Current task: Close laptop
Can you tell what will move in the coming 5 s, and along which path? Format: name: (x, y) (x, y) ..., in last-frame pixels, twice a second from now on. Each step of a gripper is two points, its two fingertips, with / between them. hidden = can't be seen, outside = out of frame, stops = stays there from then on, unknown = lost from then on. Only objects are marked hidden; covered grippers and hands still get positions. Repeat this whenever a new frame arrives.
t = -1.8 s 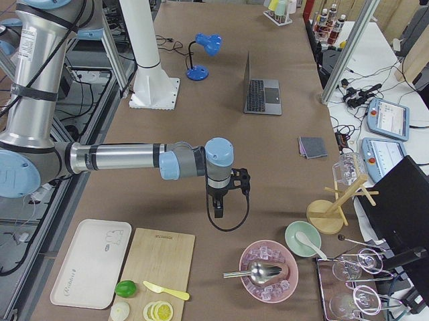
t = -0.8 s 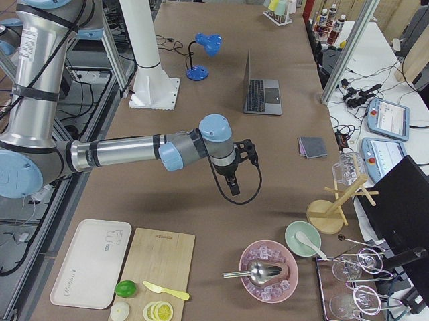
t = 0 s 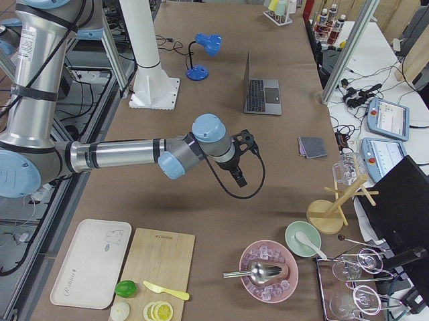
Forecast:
robot's left gripper: outside outside (252, 2)/(248, 2) (248, 19)/(244, 19) (242, 24)/(239, 27) (242, 32)/(240, 37) (243, 41)/(242, 46) (242, 49)/(242, 49) (242, 51)/(242, 51) (242, 54)/(242, 54) (245, 58)/(245, 58)
robot's right gripper: (234, 164)/(244, 182) (241, 139)/(246, 160) (239, 119)/(242, 138) (232, 104)/(232, 121) (229, 85)/(227, 99) (227, 74)/(224, 85) (229, 75)/(228, 80) (231, 77)/(231, 77) (237, 79)/(237, 79) (246, 78)/(246, 78) (252, 80)/(252, 80)

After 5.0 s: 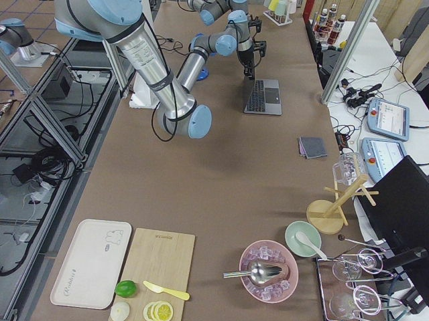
robot's left gripper: (245, 58)/(245, 58) (251, 61)/(251, 61) (264, 61)/(264, 61) (273, 64)/(273, 64) (279, 67)/(279, 67) (281, 72)/(281, 72) (277, 77)/(277, 77) (276, 79)/(276, 79) (281, 71)/(281, 71) (278, 45)/(278, 49) (269, 3)/(267, 9)
robot's right gripper: (251, 80)/(251, 80) (258, 81)/(258, 81) (262, 83)/(262, 83) (273, 87)/(273, 87) (281, 93)/(281, 93) (282, 99)/(282, 99) (279, 101)/(279, 101) (279, 101)/(279, 101) (285, 96)/(285, 96) (291, 98)/(291, 104) (291, 119)/(297, 136)

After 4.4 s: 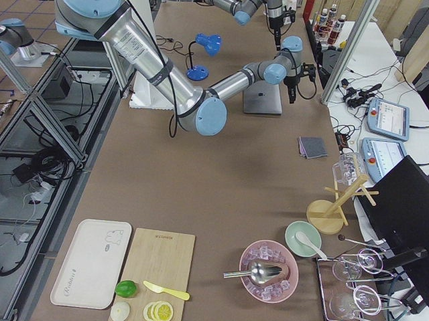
robot's left gripper: (279, 51)/(279, 54) (271, 9)/(269, 15) outside outside outside stops
robot's right gripper: (290, 96)/(291, 101) (291, 113)/(296, 128) (277, 162)/(284, 183) (237, 212)/(242, 236) (221, 220)/(224, 245) (215, 220)/(217, 245) (214, 219)/(217, 243) (215, 215)/(218, 240) (215, 213)/(218, 238) stops

